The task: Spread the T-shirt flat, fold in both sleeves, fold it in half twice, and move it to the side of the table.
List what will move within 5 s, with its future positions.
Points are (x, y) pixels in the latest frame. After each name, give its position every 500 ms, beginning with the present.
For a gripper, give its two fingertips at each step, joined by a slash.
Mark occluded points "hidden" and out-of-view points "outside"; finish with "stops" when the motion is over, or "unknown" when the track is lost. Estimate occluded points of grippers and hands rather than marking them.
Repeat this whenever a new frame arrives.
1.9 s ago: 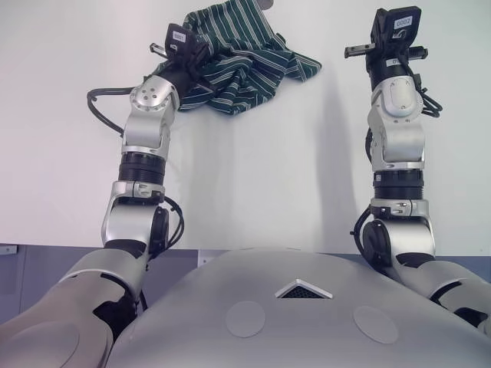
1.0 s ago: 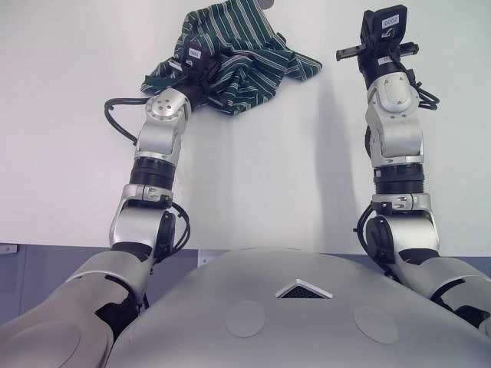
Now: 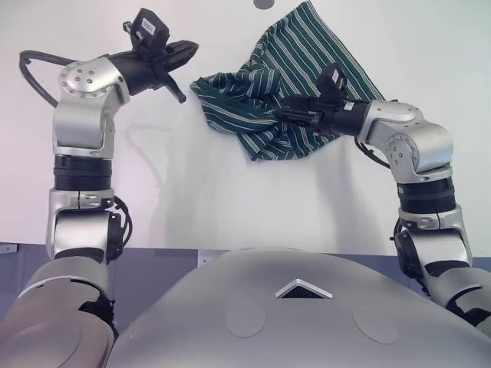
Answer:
green striped T-shirt: (293, 94) (293, 94) (293, 94) (294, 94) (300, 83) (324, 33) (290, 12) (272, 80) (264, 110) (261, 135) (256, 143)
left gripper: (197, 44)/(197, 48) (196, 64)/(196, 67) (191, 76)/(195, 87) (196, 80)/(200, 89) (208, 90)/(208, 94) outside outside (213, 167)/(213, 171) (209, 95)/(208, 103) (186, 117)/(186, 122) (221, 132)/(221, 135)
right gripper: (279, 102)/(274, 114) (283, 118)/(283, 123) (282, 114)/(282, 118) (279, 111)/(279, 116) (283, 111)/(283, 116) outside outside (318, 165)/(318, 169) (308, 96)/(307, 100) (321, 110)/(321, 114) (312, 100)/(312, 104)

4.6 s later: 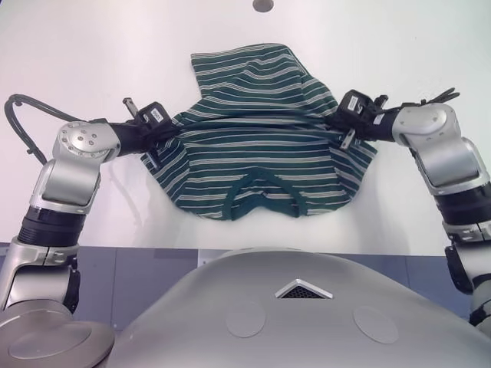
green striped T-shirt: (260, 140) (255, 144) (250, 148) (246, 146) (246, 146) (258, 136) (284, 128) (302, 126) (307, 124) (305, 122) (302, 121)
left gripper: (181, 127)/(181, 131) (231, 133)/(231, 136) (280, 138)/(280, 142) (277, 127)/(277, 131) (210, 57)/(210, 61) (189, 45)/(190, 49) (175, 85)/(176, 90) (207, 145)/(209, 150) (256, 148)/(257, 152) (247, 143)/(249, 149) (229, 133)/(234, 141)
right gripper: (325, 118)/(325, 122) (309, 96)/(309, 100) (294, 74)/(294, 77) (349, 3)/(348, 9) (258, 102)/(259, 108) (284, 118)/(284, 122) (319, 105)/(319, 109) (339, 94)/(339, 99) (351, 97)/(351, 101) (381, 136)/(381, 141) (384, 161)/(384, 166)

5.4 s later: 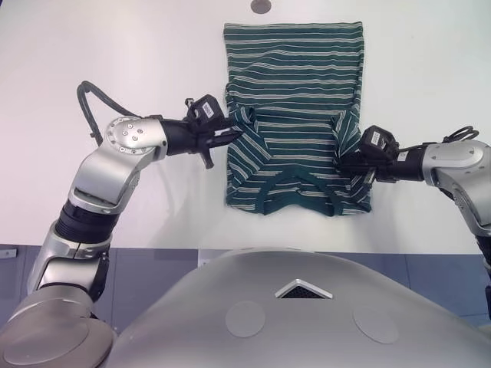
green striped T-shirt: (296, 118) (296, 119) (291, 109) (285, 98) (282, 79) (275, 81) (286, 102) (283, 101) (285, 104) (271, 110) (269, 111)
left gripper: (238, 121)/(244, 133) (211, 163)/(210, 185) (216, 132)/(216, 146) (222, 101)/(222, 108) (231, 45)/(232, 50) (216, 55)/(217, 59) (249, 114)/(249, 118) (253, 116)/(253, 120) (242, 90)/(242, 95) (201, 136)/(199, 149) (218, 153)/(218, 162)
right gripper: (335, 160)/(335, 165) (377, 187)/(379, 206) (369, 142)/(369, 156) (361, 97)/(359, 106) (349, 43)/(347, 48) (352, 35)/(352, 42) (304, 108)/(304, 114) (279, 54)/(278, 58) (331, 98)/(331, 103) (324, 152)/(324, 166) (307, 166)/(310, 176)

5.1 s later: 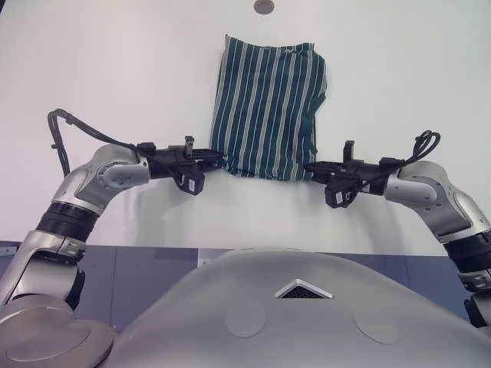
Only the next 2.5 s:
green striped T-shirt: (269, 111) (284, 106) (279, 76) (262, 51) (323, 71) (442, 117)
left gripper: (225, 155)/(225, 163) (239, 74)/(239, 82) (253, 27)/(256, 33) (216, 0)/(224, 4) (171, 4)/(183, 5) (147, 22)/(162, 27)
right gripper: (303, 166)/(307, 176) (328, 103)/(328, 112) (320, 76)/(319, 83) (296, 42)/(294, 50) (340, 90)/(339, 95) (455, 143)/(452, 147)

